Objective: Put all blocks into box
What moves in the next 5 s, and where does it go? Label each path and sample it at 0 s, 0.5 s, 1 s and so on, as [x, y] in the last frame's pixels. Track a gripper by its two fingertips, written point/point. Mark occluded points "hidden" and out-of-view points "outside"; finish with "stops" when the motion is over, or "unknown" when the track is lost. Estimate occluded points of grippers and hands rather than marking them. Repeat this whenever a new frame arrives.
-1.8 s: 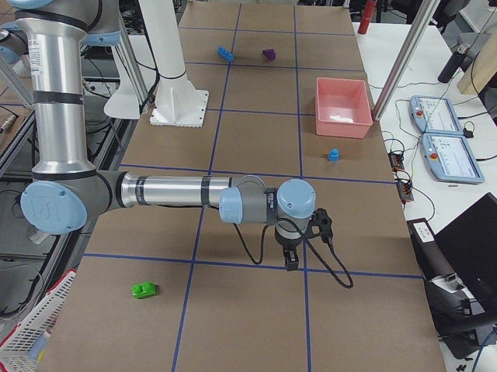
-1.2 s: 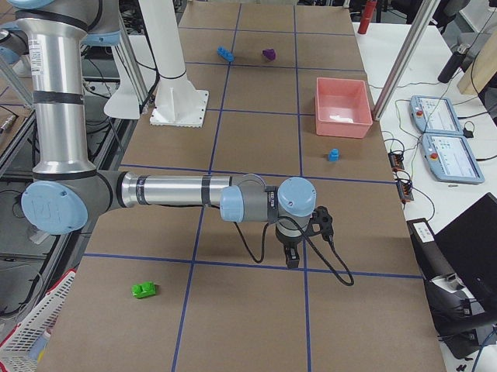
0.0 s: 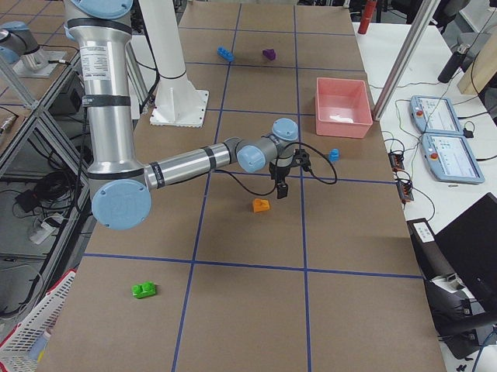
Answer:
orange block: [261, 205] [261, 205] [261, 205] [261, 205] [263, 202] [280, 172] [297, 143] [313, 114] [326, 89] [335, 79] [343, 74]
robot's left gripper: outside outside outside outside outside outside [287, 12]/[283, 18] [279, 30]/[271, 36] [277, 40]/[269, 46] [277, 47]/[269, 53] [274, 50]/[266, 56]
robot's right gripper: [273, 180]/[279, 198] [260, 189]/[266, 207] [257, 194]/[262, 212] [259, 195]/[264, 211] [260, 200]/[261, 207] [269, 177]/[270, 185] [288, 149]/[290, 157] [312, 111]/[313, 118] [328, 81]/[329, 87] [336, 72]/[338, 79] [340, 68]/[342, 74]

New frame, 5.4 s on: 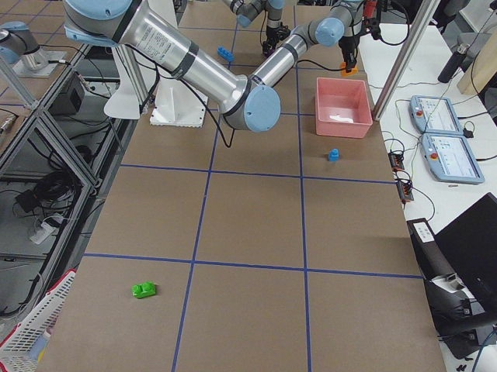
orange block: [349, 70] [351, 76] [348, 85] [340, 103] [336, 116] [336, 116] [336, 116] [336, 116] hidden hidden hidden
purple block: [269, 54] [267, 53] [267, 45] [270, 36] [278, 31] [296, 32] [322, 42] [340, 54] [346, 69] [349, 77] hidden
robot's left gripper: [273, 52]/[266, 58] [271, 55]/[268, 57] [271, 46]/[268, 48] [274, 36]/[271, 38] [283, 31]/[280, 33] [299, 32]/[299, 33] [325, 38]/[326, 38] [343, 59]/[346, 58] [348, 74]/[351, 75] [346, 81]/[349, 82] [344, 83]/[347, 84]
robot's right gripper: [347, 67]/[350, 73] [351, 71]/[353, 77] [345, 81]/[347, 86] [339, 92]/[342, 97] [343, 76]/[347, 90] [346, 86]/[350, 100] [345, 121]/[352, 135] [346, 138]/[353, 152] [337, 138]/[343, 152] [335, 146]/[341, 159] [335, 152]/[340, 163]

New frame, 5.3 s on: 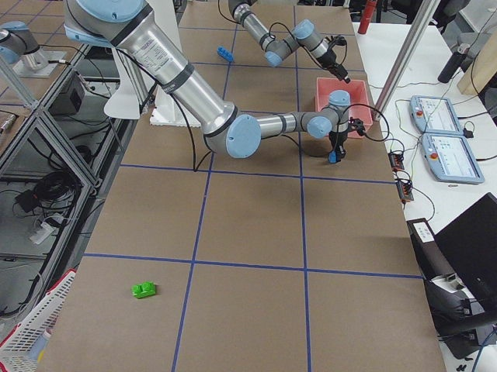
small blue block: [333, 157] [339, 147] [342, 131] [344, 115] [346, 102] hidden hidden hidden hidden hidden hidden
robot's left gripper: [343, 81]/[349, 83] [343, 76]/[350, 78] [335, 62]/[341, 67] [313, 48]/[314, 56] [286, 39]/[284, 47] [260, 39]/[255, 46] [241, 46]/[234, 54] [234, 48]/[225, 55] [230, 48]/[222, 56] [228, 52]/[220, 59] [227, 53]/[220, 59]
robot's right gripper: [336, 155]/[338, 161] [341, 147]/[343, 152] [351, 120]/[353, 126] [352, 98]/[355, 103] [347, 103]/[349, 107] [344, 95]/[348, 105] [342, 79]/[346, 93] [341, 76]/[343, 90] [336, 82]/[339, 97] [331, 89]/[335, 104] [330, 101]/[336, 116]

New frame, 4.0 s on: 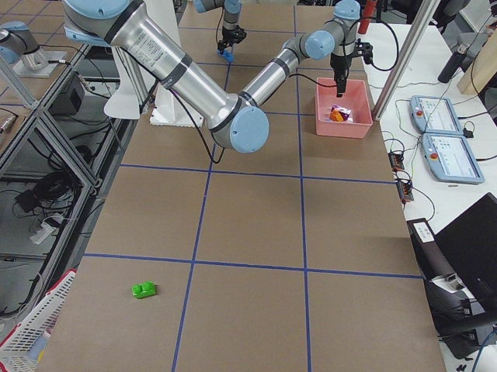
long blue block: [225, 54] [224, 55] [223, 55] [222, 52] [224, 46] [243, 45] [263, 44] [276, 43] [279, 41] [282, 40] [284, 41]
robot's left gripper: [230, 48]/[222, 56] [228, 52]/[220, 59] [227, 53]/[220, 59] [223, 55]/[220, 57] [222, 46]/[219, 48] [242, 47]/[240, 49] [270, 47]/[268, 49] [276, 45]/[274, 48] [280, 43]/[278, 45] stops
robot's right gripper: [336, 82]/[339, 97] [331, 89]/[335, 104] [330, 102]/[336, 117] [332, 112]/[340, 128] [328, 126]/[337, 142] [304, 158]/[313, 175] [271, 194]/[280, 214] [233, 226]/[239, 249] [196, 248]/[201, 272] [173, 259]/[177, 284] [163, 266]/[167, 291]

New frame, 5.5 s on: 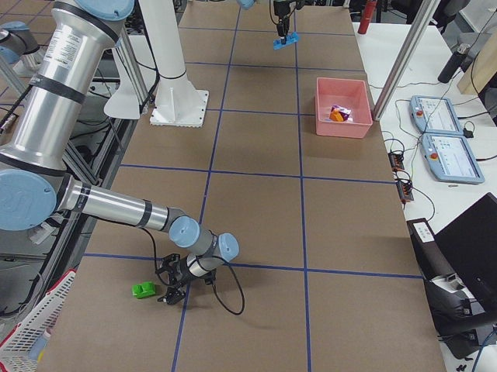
long blue block: [286, 41] [286, 41] [286, 42] [286, 42] [286, 42] [286, 42] [286, 44] [301, 55] [324, 71] [328, 80] [331, 89]
green block: [144, 290] [144, 290] [144, 290] [144, 289] [145, 288] [149, 283] [160, 268] [193, 253] [237, 237] [272, 196] [306, 154]
robot's left gripper: [286, 44]/[284, 46] [286, 44]/[284, 46] [286, 45]/[284, 47] [286, 45]/[284, 47] [286, 44]/[284, 47] [286, 45]/[284, 47] [286, 45]/[284, 48] [300, 60]/[299, 62] [325, 75]/[325, 77] [344, 83]/[345, 85] [335, 76]/[336, 81]
robot's right gripper: [157, 274]/[160, 299] [156, 279]/[158, 302] [147, 274]/[149, 299] [149, 273]/[150, 297] [148, 279]/[149, 296] [151, 276]/[152, 285] [163, 258]/[164, 267] [209, 246]/[210, 255] [244, 229]/[246, 237] [274, 201]/[276, 209] [311, 154]/[312, 162]

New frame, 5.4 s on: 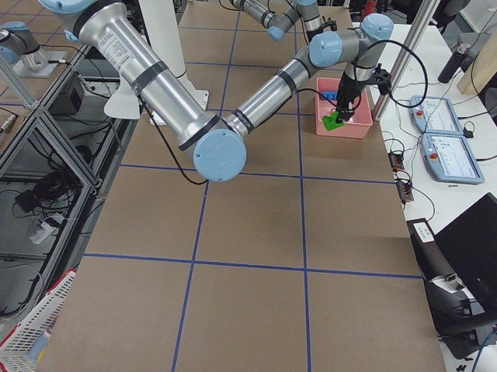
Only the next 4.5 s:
green block: [333, 121] [343, 103] [335, 104] [325, 106] stops
robot's left gripper: [322, 63]/[323, 68] [314, 40]/[316, 45] [307, 27]/[309, 32] [305, 19]/[304, 26] [299, 9]/[297, 16] outside/[291, 4] outside outside/[280, 1] outside outside
robot's right gripper: [336, 116]/[338, 123] [347, 97]/[349, 104] [340, 94]/[342, 100] [339, 87]/[342, 98] [354, 77]/[357, 92] [355, 113]/[361, 131] [333, 169]/[339, 190] [311, 210]/[316, 234] [286, 224]/[290, 251] [271, 230]/[274, 258]

